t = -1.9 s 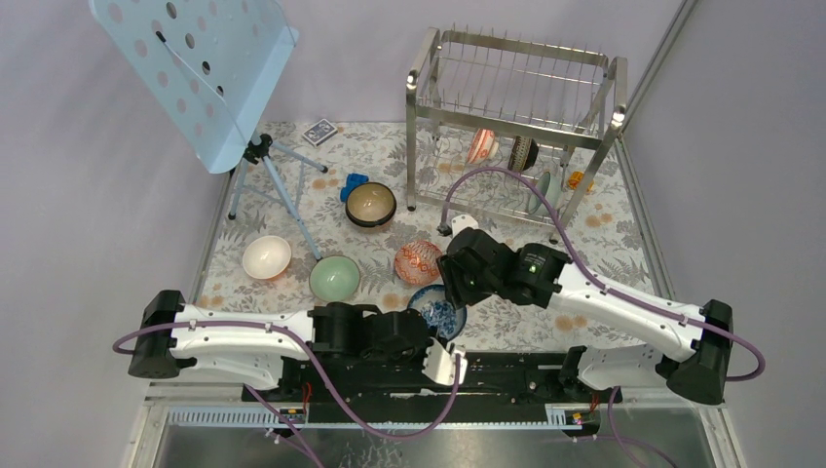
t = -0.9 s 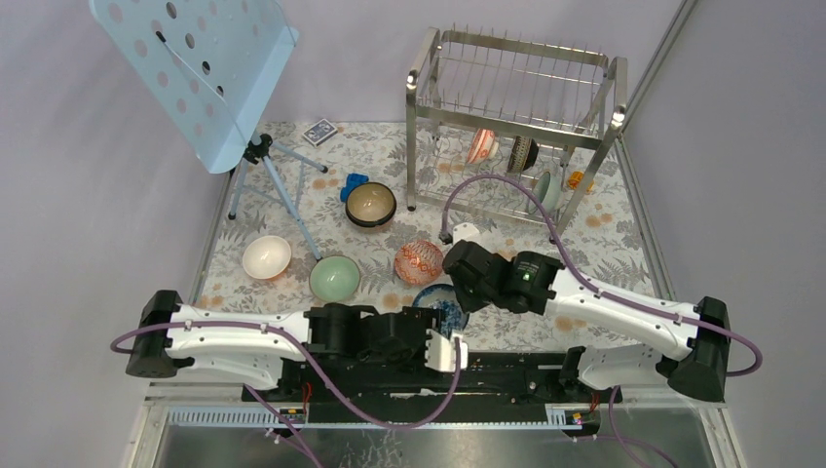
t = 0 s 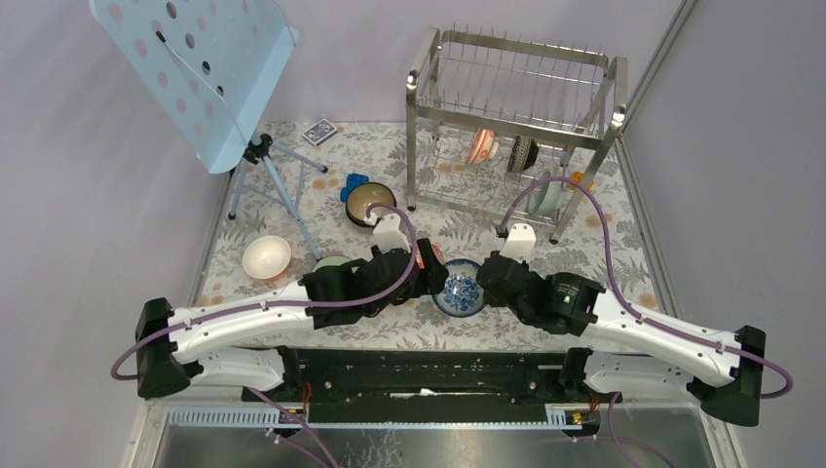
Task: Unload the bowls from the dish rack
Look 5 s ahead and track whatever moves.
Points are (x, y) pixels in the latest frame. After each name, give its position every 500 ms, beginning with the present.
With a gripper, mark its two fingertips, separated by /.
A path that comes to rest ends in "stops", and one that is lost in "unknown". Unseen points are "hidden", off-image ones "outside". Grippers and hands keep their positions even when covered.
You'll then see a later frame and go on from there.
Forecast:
blue floral bowl: (460, 287) (456, 286) (454, 286) (439, 268) (418, 252) (415, 252) (419, 256) stops
robot's left gripper: (417, 273)/(446, 270) (422, 281)/(436, 277) (428, 283)/(431, 282) (421, 278)/(422, 278) (388, 250)/(389, 249) (393, 257)/(394, 257) stops
robot's right gripper: (486, 281)/(486, 281) (481, 281)/(481, 281) (479, 280)/(479, 280) (461, 279)/(493, 279) (480, 286)/(513, 287) (479, 290)/(512, 291) stops

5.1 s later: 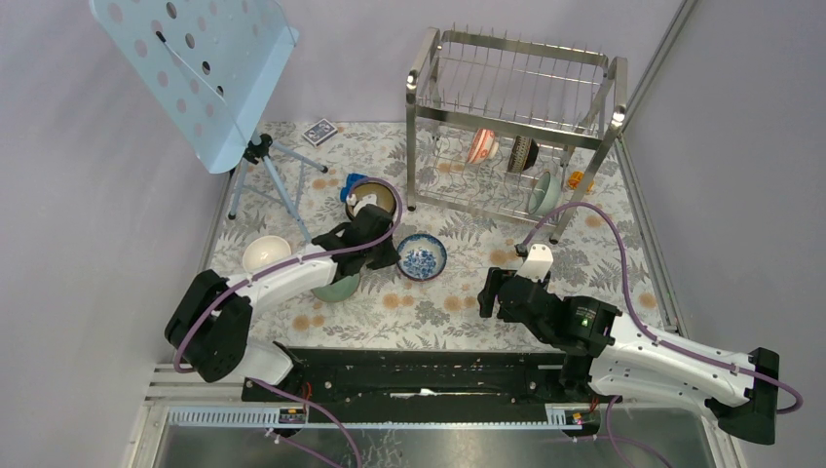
robot's left gripper: (398, 257)/(398, 257) (400, 257)/(400, 257) (387, 254)/(410, 249) (373, 248)/(397, 246) (388, 243)/(413, 244) (452, 223)/(477, 231) (506, 202)/(527, 215) (531, 192)/(548, 204) (542, 196)/(556, 205) (546, 202)/(553, 206) (549, 199)/(552, 201)
robot's right gripper: (480, 295)/(512, 296) (480, 295)/(512, 296) (480, 293)/(513, 293) (472, 269)/(505, 274) (537, 247)/(567, 266) (557, 251)/(583, 273) (545, 257)/(570, 275) (550, 257)/(572, 275) (554, 261)/(576, 278) stops

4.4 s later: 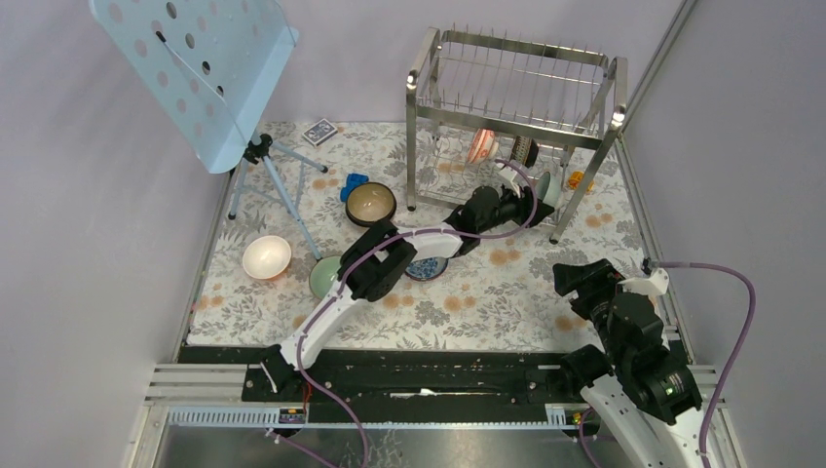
pale green bowl: (545, 193) (544, 193) (543, 194) (541, 194) (539, 194) (536, 194) (534, 194) (528, 191) (523, 189) (524, 177) (516, 158)
metal dish rack: (511, 132) (510, 132) (509, 133) (508, 133) (506, 134) (505, 134) (502, 134) (497, 132) (491, 129) stops
robot's left gripper: (545, 202)/(553, 207) (549, 200)/(552, 202) (551, 197)/(551, 197) (546, 195)/(547, 195) (541, 190)/(541, 190) (538, 186)/(538, 185) (535, 183)/(535, 183) (533, 181)/(533, 181) (522, 177)/(522, 177) (521, 167)/(521, 167) (509, 146)/(509, 145)

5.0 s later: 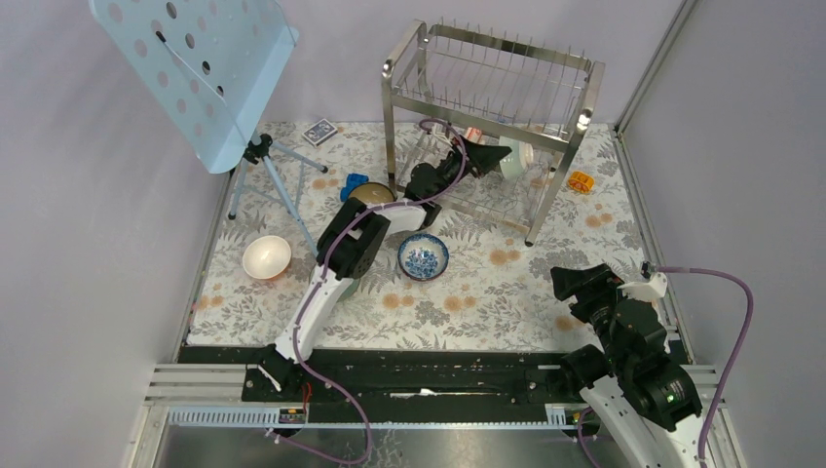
pale green bowl: (515, 156) (495, 184) (475, 211) (451, 240) (424, 271) (429, 302) (431, 320) (430, 324) (429, 327) (440, 318) (456, 304)
robot's left gripper: (509, 146)/(509, 146) (496, 157)/(496, 157) (472, 203)/(472, 203) (455, 239)/(455, 240) (433, 293)/(434, 294) (434, 329)/(434, 330) (432, 350)/(432, 351) (427, 357)/(427, 357) (427, 358)/(427, 358) (432, 335)/(431, 360) (408, 287)/(435, 323)
robot's right gripper: (554, 268)/(574, 283) (553, 268)/(574, 283) (538, 263)/(561, 274) (512, 260)/(536, 265) (498, 261)/(521, 264) (481, 271)/(505, 268) (451, 299)/(472, 290) (442, 311)/(460, 302) (447, 319)/(454, 315) (453, 314)/(453, 314) (482, 297)/(482, 297)

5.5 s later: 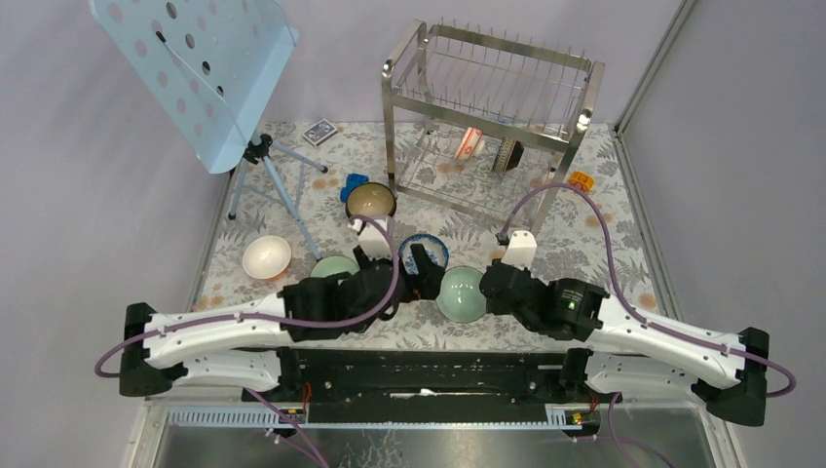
pale green bowl: (463, 293) (453, 291) (446, 288) (441, 286) (435, 287) (385, 257) (346, 255) (337, 266) (336, 272) stops
robot's left gripper: (404, 269)/(442, 269) (407, 288)/(443, 281) (413, 291)/(429, 288) (418, 290)/(420, 290) (413, 290)/(415, 290) (363, 260)/(364, 259) (318, 267)/(319, 267) (319, 279)/(320, 278) (318, 288)/(319, 287) stops
robot's right gripper: (488, 290)/(488, 290) (479, 288)/(479, 288) (469, 285)/(469, 285) (465, 285)/(465, 285) (443, 285)/(470, 283) (451, 281)/(483, 274) (458, 295)/(489, 287) stops

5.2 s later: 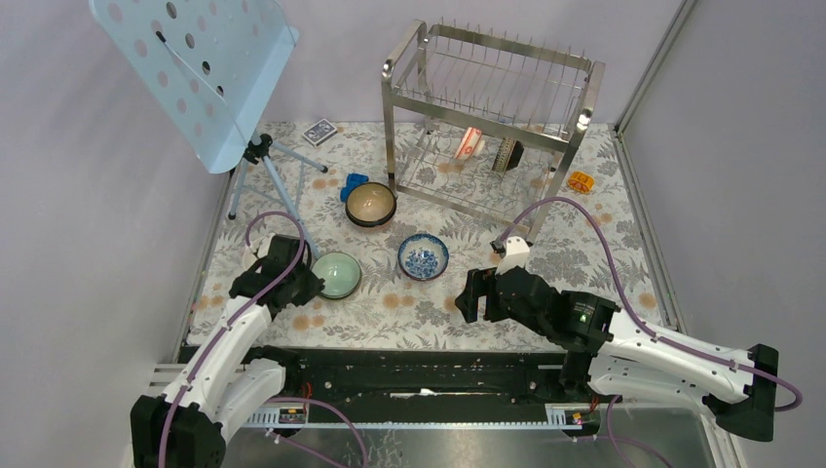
robot's left gripper: (317, 290)/(321, 286) (313, 288)/(322, 279) (304, 283)/(313, 275) (308, 282)/(311, 279) (310, 283)/(311, 283) (309, 286)/(314, 281) (314, 287)/(326, 275) (334, 289)/(338, 285) (337, 291)/(340, 288) (313, 266)/(318, 260) (305, 268)/(310, 264)

